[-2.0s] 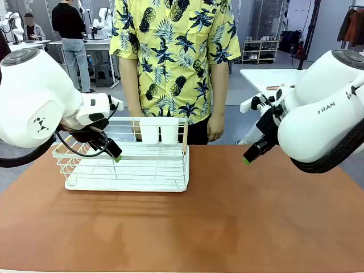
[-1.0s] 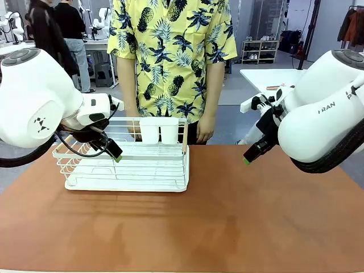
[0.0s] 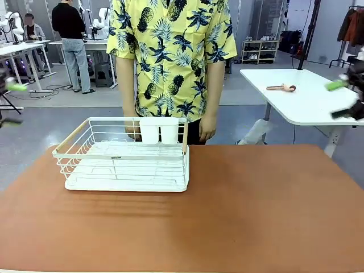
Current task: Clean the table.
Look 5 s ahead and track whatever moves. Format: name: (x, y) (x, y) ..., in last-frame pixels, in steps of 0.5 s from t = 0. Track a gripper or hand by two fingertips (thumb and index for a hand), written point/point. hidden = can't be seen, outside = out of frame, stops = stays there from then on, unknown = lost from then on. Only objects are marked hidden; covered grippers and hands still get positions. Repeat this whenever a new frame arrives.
pink-handled lint roller: (282, 88) (282, 88) (282, 88) (282, 88) (282, 88) (282, 80) (235, 69) (180, 63) (148, 69) (121, 81) (109, 97)
hand on the left: (140, 135)/(137, 140) (140, 134)/(137, 140) (163, 131)/(160, 137) (191, 126)/(188, 132) (220, 122)/(216, 128) (197, 127)/(192, 133) (183, 117)/(183, 124) (169, 76)/(174, 87) (145, 62)/(150, 75) (118, 76)/(125, 86) (105, 90)/(111, 101)
hand on the right: (200, 136)/(200, 142) (198, 135)/(199, 141) (216, 122)/(219, 126) (239, 106)/(245, 107) (261, 90)/(271, 89) (271, 83)/(275, 85) (234, 73)/(234, 77) (182, 59)/(184, 65) (189, 84)/(191, 90) (228, 134)/(229, 139) (223, 136)/(223, 143)
robot's left gripper: (30, 91)/(26, 121) outside stops
robot's right gripper: (330, 113)/(326, 86) outside outside stops

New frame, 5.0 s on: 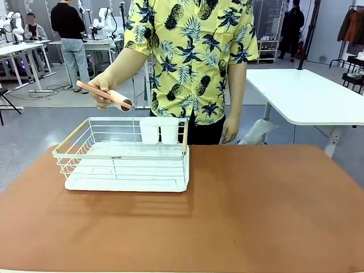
pink-handled lint roller: (109, 97) (101, 99) (96, 98) (91, 97) (87, 97) (86, 97) (85, 98) stops
hand on the left: (105, 90)/(111, 101) (96, 92)/(102, 103) (91, 91)/(98, 103) (86, 90)/(93, 102) (82, 89)/(89, 102) (80, 89)/(87, 102) (81, 90)/(87, 103) (78, 90)/(85, 103) (78, 90)/(85, 103) (67, 100)/(74, 112) (64, 112)/(68, 123)
hand on the right: (223, 136)/(223, 143) (219, 136)/(220, 143) (216, 137)/(217, 143) (213, 138)/(214, 144) (211, 138)/(213, 144) (213, 139)/(215, 144) (214, 139)/(216, 144) (214, 139)/(216, 144) (213, 139)/(215, 144) (212, 139)/(215, 144) (210, 139)/(212, 145)
robot's left gripper: outside outside outside (26, 51)/(19, 87) (49, 67)/(41, 100) (62, 73)/(53, 105) (69, 79)/(59, 107) (71, 87)/(67, 100) (70, 92)/(69, 94) stops

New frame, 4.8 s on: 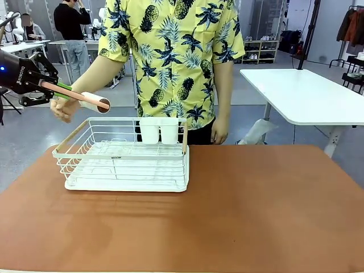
white wire dish rack: (125, 155) (125, 155) (125, 154) (130, 148) (150, 128) (169, 114) (175, 109) (174, 105) (178, 103) (181, 105) (178, 106)
pink-handled lint roller: (82, 98) (82, 98) (82, 98) (82, 98) (82, 98) (82, 98) (81, 99) (87, 117) (98, 138) (99, 138) (107, 146)
hand on the left: (59, 107)/(66, 118) (71, 121)/(71, 130) (83, 129)/(77, 139) (92, 120)/(86, 136) (110, 106)/(105, 123) (126, 97)/(120, 113) (132, 94)/(126, 110) (135, 93)/(129, 108) (141, 92)/(135, 107) stops
hand on the right: (212, 139)/(214, 144) (206, 137)/(208, 145) (198, 136)/(201, 146) (188, 134)/(195, 147) (206, 121)/(208, 134) (221, 110)/(224, 123) (221, 103)/(224, 115) (216, 98)/(220, 110) (218, 94)/(222, 107) (220, 95)/(224, 108) (217, 99)/(221, 109)
robot's left gripper: (70, 90)/(68, 96) (70, 90)/(68, 96) (70, 90)/(68, 96) (70, 90)/(68, 96) (70, 90)/(68, 96) (70, 90)/(68, 96) (69, 88)/(66, 94) (80, 112)/(75, 115) (92, 128)/(87, 131) (92, 128)/(88, 131) (100, 136)/(96, 138)

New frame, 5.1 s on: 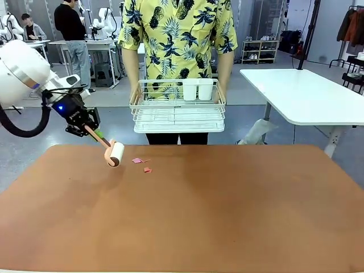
pink-handled lint roller: (109, 148) (115, 150) (121, 152) (127, 155) (153, 157) (165, 145) (154, 130) (136, 120) (119, 121) (103, 124) (97, 130)
red paper scrap: (148, 170) (148, 170) (148, 170) (148, 170) (165, 175) (172, 165) (172, 160) (174, 166) stops
hand on the right: (216, 100)/(221, 109) (214, 101)/(219, 109) (214, 101)/(219, 109) (214, 101)/(219, 109) (214, 101)/(219, 109) (214, 101)/(219, 109) stops
robot's left gripper: (102, 138)/(98, 140) (110, 140)/(106, 142) (112, 146)/(109, 149) (119, 146)/(116, 149) (151, 148)/(147, 151) (162, 140)/(158, 143) (146, 105)/(141, 107) (131, 104)/(125, 106) (129, 107)/(123, 108) (106, 111)/(101, 111) (93, 119)/(88, 120)

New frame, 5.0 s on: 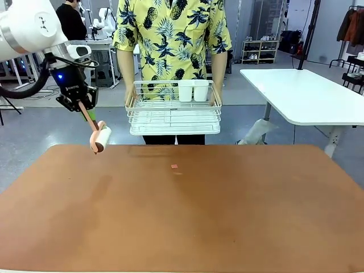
pink-handled lint roller: (97, 130) (122, 140) (135, 148) (135, 156) (142, 159) (153, 159) (174, 159) (186, 159) (181, 149) (161, 132) (140, 133)
thin red paper scrap: hidden hidden hidden hidden hidden hidden (188, 156) (195, 159) (200, 162) hidden hidden
robot's left gripper: (93, 119)/(88, 120) (117, 129)/(112, 131) (133, 137)/(129, 138) (133, 144)/(128, 146) (132, 148)/(127, 150) (138, 148)/(133, 150) (171, 149)/(166, 151) (188, 149)/(183, 151) (184, 146)/(179, 147) (158, 119)/(153, 120) (138, 121)/(133, 122)

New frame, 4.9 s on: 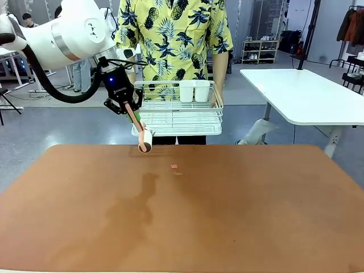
pink-handled lint roller: (141, 132) (135, 135) (140, 140) (145, 146) (150, 151) (155, 156) (146, 149) (137, 141) (128, 133) (119, 126) (110, 118)
robot's left gripper: (139, 120)/(134, 122) (134, 123)/(129, 124) (135, 129)/(130, 130) (139, 144)/(134, 145) (141, 146)/(136, 147) (152, 146)/(147, 147) (172, 147)/(167, 147) (172, 147)/(167, 147) (173, 146)/(168, 147) (163, 128)/(158, 130) (139, 111)/(133, 113)

